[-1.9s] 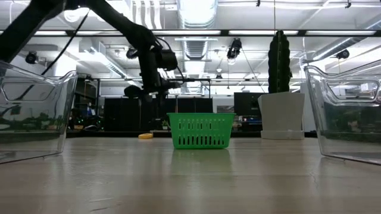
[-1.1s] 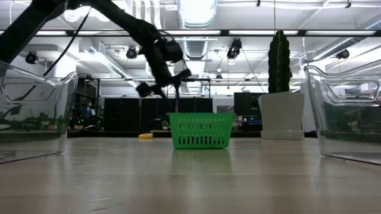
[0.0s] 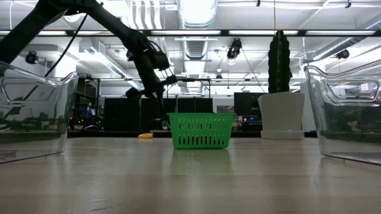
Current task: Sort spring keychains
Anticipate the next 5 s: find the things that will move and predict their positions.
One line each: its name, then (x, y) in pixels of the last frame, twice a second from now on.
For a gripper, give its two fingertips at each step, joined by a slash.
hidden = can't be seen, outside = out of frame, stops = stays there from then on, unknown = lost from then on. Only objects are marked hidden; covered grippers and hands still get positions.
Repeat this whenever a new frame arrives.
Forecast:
robot's left gripper: (161, 107)/(161, 107) (134, 109)/(134, 109) (128, 114)/(128, 114) (130, 115)/(130, 115) (135, 117)/(135, 117) (149, 109)/(149, 109) (190, 97)/(190, 97) (174, 102)/(174, 102) (159, 106)/(159, 106) (146, 120)/(146, 120) (144, 123)/(144, 123)

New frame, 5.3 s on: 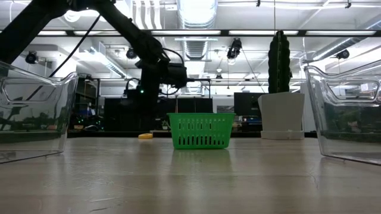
yellow spring keychain: (146, 136) (145, 136) (149, 136) (151, 137) (150, 137) (148, 138) (144, 138) (147, 132) (153, 82) (115, 24) (35, 19)
robot's left gripper: (144, 126)/(144, 126) (143, 130)/(143, 130) (146, 136)/(146, 136) (150, 136)/(150, 136) (156, 127)/(156, 127) (150, 129)/(160, 128) (144, 135)/(155, 135) (147, 137)/(148, 137) (166, 85)/(166, 85) (116, 8)/(116, 8) outside

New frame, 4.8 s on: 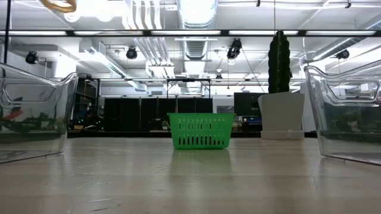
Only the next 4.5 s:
yellow spring keychain: (58, 2) (1, 45) hidden hidden hidden hidden hidden hidden hidden hidden
robot's left gripper: outside outside outside (54, 28)/(53, 25) outside outside (110, 19)/(110, 19) (105, 44)/(105, 44) (103, 55)/(103, 55) (104, 57)/(104, 57)
robot's right gripper: outside outside outside outside outside (247, 0)/(247, 0) (278, 9)/(277, 9) (295, 31)/(294, 31) (298, 40)/(298, 40) (295, 51)/(295, 51)

